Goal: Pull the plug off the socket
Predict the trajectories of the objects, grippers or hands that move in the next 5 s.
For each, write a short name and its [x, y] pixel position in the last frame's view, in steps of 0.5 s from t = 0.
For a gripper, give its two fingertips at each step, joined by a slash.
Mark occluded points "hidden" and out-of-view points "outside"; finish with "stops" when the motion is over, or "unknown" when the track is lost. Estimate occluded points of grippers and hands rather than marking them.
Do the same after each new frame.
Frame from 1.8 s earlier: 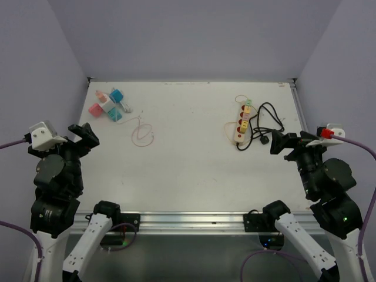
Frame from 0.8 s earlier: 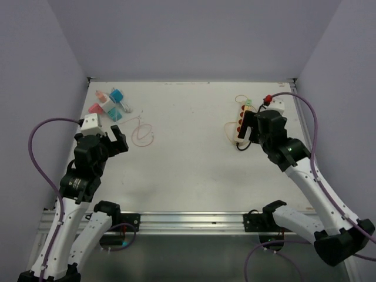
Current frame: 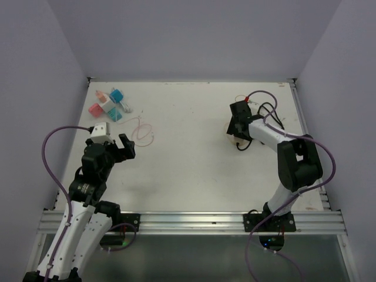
beige power strip with red sockets: [240, 123] [240, 122] hidden hidden [213, 139] [199, 150] [190, 158] [186, 162] [182, 164] [180, 165] [178, 165]
yellow plug: hidden hidden hidden hidden hidden [207, 153] [200, 160] [195, 164] [192, 167] [190, 169] [187, 172]
dusty pink plug: hidden hidden hidden hidden hidden [207, 145] [197, 152] [192, 156] [190, 158] [187, 160] [185, 161]
orange plug with thin yellow cable: hidden hidden hidden hidden [217, 126] [204, 137] [193, 145] [188, 148] [185, 151] [183, 152] [181, 153]
green plug: [248, 103] [248, 102] hidden hidden [216, 119] [202, 130] [189, 138] [184, 141] [182, 143] [180, 144] [178, 145]
robot's left gripper: [113, 145]/[133, 142] [112, 145]/[133, 142] [112, 145]/[133, 142] [117, 145]/[137, 143] [142, 151]/[157, 146] [169, 157]/[183, 151] [176, 159]/[190, 152] [176, 163]/[188, 156] [176, 169]/[184, 163] [180, 168]/[186, 164] [178, 170]/[183, 167]
robot's right gripper: [233, 133]/[246, 137] [235, 133]/[244, 136] [243, 125]/[252, 126] [233, 124]/[243, 126] [210, 155]/[220, 156] [199, 163]/[207, 164] [193, 170]/[200, 171] [188, 175]/[195, 175] [186, 179]/[193, 179] [184, 178]/[192, 178] [181, 178]/[193, 179]

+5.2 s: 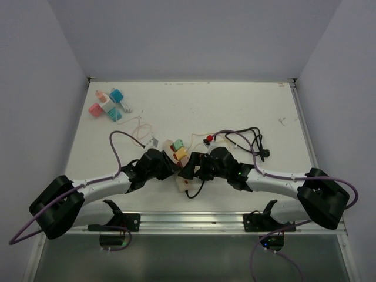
beige power strip with red sockets: [177, 166] [174, 167] [173, 168] [173, 168] [176, 166] [177, 165] [177, 166] [180, 165] [181, 164] [169, 162] [167, 163]
yellow plug: [186, 173] [184, 174] [184, 176] [184, 175] [187, 173] [188, 172] [189, 173] [192, 171] [193, 170] [183, 167] [180, 169]
dusty pink plug: [184, 162] [183, 164] [182, 166] [181, 165] [184, 162] [185, 161] [185, 163] [188, 161] [189, 160] [178, 158] [175, 160]
orange plug with thin yellow cable: [180, 153] [179, 155] [179, 157] [178, 156] [180, 154] [181, 153] [181, 154] [184, 153] [184, 152] [173, 150] [171, 151]
green plug: [177, 145] [177, 147] [177, 148] [176, 147] [177, 145] [178, 144] [178, 145] [181, 144] [181, 143] [169, 142] [167, 143]
robot's left gripper: [176, 171]/[180, 168] [173, 172]/[178, 170] [172, 173]/[176, 171] [171, 174]/[175, 172] [173, 170]/[177, 168] [174, 169]/[178, 167] [174, 171]/[178, 168] [175, 171]/[180, 168] [181, 167]/[185, 165] [167, 166]/[172, 163] [165, 168]/[170, 166]
robot's right gripper: [179, 174]/[193, 175] [182, 173]/[194, 174] [182, 174]/[188, 175] [182, 174]/[186, 175] [187, 169]/[191, 170] [188, 168]/[192, 169] [188, 170]/[192, 171] [191, 169]/[195, 170] [198, 165]/[202, 166] [210, 163]/[211, 164] [188, 167]/[197, 168]

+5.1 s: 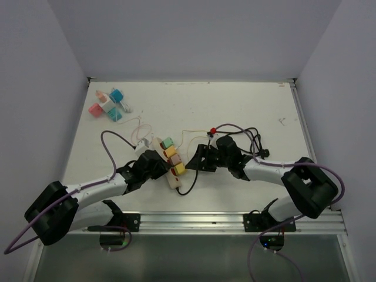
beige power strip with red sockets: [167, 163] [167, 163] [168, 164] [172, 165] [176, 164] [174, 163] [170, 162] [168, 161] stops
yellow plug: [179, 169] [179, 170] [180, 170] [184, 171] [187, 169] [193, 165] [206, 160] [224, 157] [234, 163] stops
dusty pink plug: [175, 160] [176, 160] [177, 160] [180, 161] [183, 159] [182, 159] [179, 158] [175, 158] stops
orange plug with thin yellow cable: [170, 152] [171, 152] [173, 152] [176, 153] [178, 152] [177, 151] [173, 151] [171, 150] [170, 149] [171, 150] [172, 151]
robot's left gripper: [165, 169]/[170, 166] [166, 170]/[170, 167] [167, 169]/[171, 166] [169, 171]/[174, 168] [173, 169]/[177, 166] [175, 170]/[179, 167] [168, 167]/[172, 164] [166, 167]/[171, 164] stops
robot's right gripper: [186, 167]/[195, 168] [177, 171]/[186, 172] [177, 172]/[180, 173] [182, 172]/[186, 173] [187, 170]/[190, 170] [189, 170]/[192, 171] [198, 164]/[202, 164] [223, 156]/[227, 158] [228, 160]/[237, 167] [229, 152]/[243, 160] [186, 153]/[199, 155]

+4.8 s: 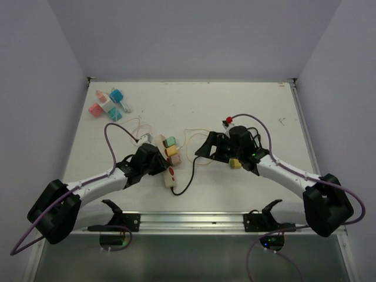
beige power strip with red sockets: [166, 161] [166, 162] [167, 161] [167, 161] [168, 163] [168, 166] [168, 165] [168, 166] [169, 166] [171, 164] [177, 161]
dusty pink plug: [175, 159] [175, 161] [177, 160] [177, 160] [177, 162] [177, 164] [177, 164] [178, 165] [179, 166] [180, 163] [186, 161]
orange plug with thin yellow cable: [172, 150] [172, 152] [174, 150] [173, 150] [173, 152] [173, 154] [173, 154] [175, 155] [176, 155] [177, 152] [184, 150]
green plug: [170, 142] [172, 142] [173, 141] [173, 141] [173, 143] [172, 146] [172, 145] [174, 146] [176, 146] [177, 144] [184, 141]
robot's left gripper: [164, 166]/[169, 164] [164, 167]/[168, 166] [165, 167]/[170, 165] [165, 167]/[169, 165] [164, 170]/[174, 167] [168, 177]/[179, 174] [170, 178]/[175, 176] [169, 179]/[174, 177] [170, 180]/[174, 178] [171, 177]/[176, 174] [177, 175]/[181, 173]
robot's right gripper: [196, 153]/[209, 157] [174, 156]/[185, 158] [172, 159]/[180, 160] [174, 159]/[178, 160] [175, 162]/[178, 163] [175, 163]/[178, 164] [174, 162]/[178, 163] [176, 163]/[179, 164] [178, 164]/[181, 165] [178, 160]/[182, 161] [186, 159]/[190, 160]

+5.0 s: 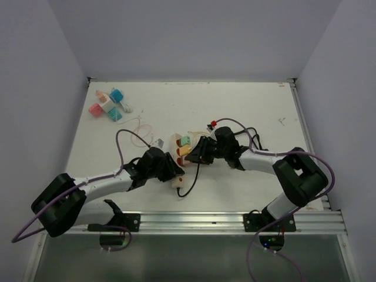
beige power strip with red sockets: [177, 161] [182, 156] [168, 150] [163, 150] [163, 153] [164, 155] [165, 155] [165, 154] [167, 152] [166, 155] [168, 160]
yellow plug: hidden [236, 163] [236, 163] [236, 163] hidden [247, 167] stops
dusty pink plug: [186, 160] [191, 156] [197, 149] [214, 151] [222, 159] [228, 160] [233, 157] [233, 157] hidden [233, 157] [233, 157]
orange plug with thin yellow cable: [184, 150] [189, 146] [174, 139] [169, 140] [170, 144] [172, 147] [173, 147] [173, 145] [174, 143] [174, 145] [175, 150]
green plug: [184, 141] [189, 137] [171, 131] [167, 132] [170, 135] [173, 137] [174, 137] [175, 135] [175, 133] [175, 136] [174, 139]
robot's left gripper: [177, 175]/[182, 172] [181, 169]/[186, 167] [168, 162]/[173, 159] [165, 162]/[170, 160] [165, 167]/[170, 165] [164, 168]/[170, 166] [164, 169]/[170, 168] [165, 167]/[170, 166] [166, 166]/[171, 165] [166, 168]/[171, 167] [165, 167]/[177, 164]
robot's right gripper: [187, 158]/[190, 160] [190, 153]/[194, 154] [199, 149]/[202, 151] [216, 142]/[219, 144] [222, 164]/[226, 166] [229, 155]/[232, 157] [228, 143]/[241, 149] [189, 143]/[201, 146] [172, 143]/[183, 146] [171, 146]/[175, 147] [171, 150]/[175, 151]

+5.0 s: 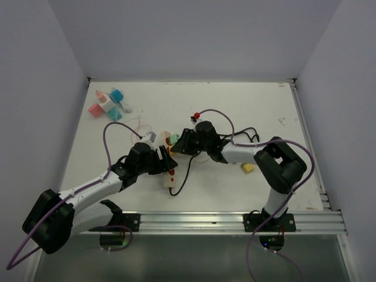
beige power strip with red sockets: [168, 160] [170, 163] [169, 163] [170, 165] [164, 164] [157, 164] [162, 162] [164, 161] [165, 161] stops
orange plug with thin yellow cable: [175, 150] [176, 153] [175, 152] [177, 155] [185, 149] [197, 144] [221, 161] [227, 165] stops
green plug: [174, 139] [175, 143] [175, 142] [175, 145] [168, 145] [161, 144] [167, 142] [171, 141] [173, 141] stops
robot's left gripper: [165, 167]/[177, 164] [166, 168]/[178, 165] [171, 166]/[175, 165] [171, 168]/[176, 166] [164, 170]/[169, 167] [159, 167]/[164, 165] [164, 164]/[169, 162] [166, 165]/[171, 163] [167, 165]/[172, 164] stops
robot's right gripper: [171, 150]/[175, 151] [173, 153]/[177, 154] [172, 153]/[176, 154] [174, 155]/[178, 156] [183, 148]/[187, 149] [197, 144]/[201, 146] [222, 162]/[226, 164] [227, 157]/[242, 164] [222, 141]/[236, 146] [181, 135]/[193, 138] [166, 140]/[177, 143]

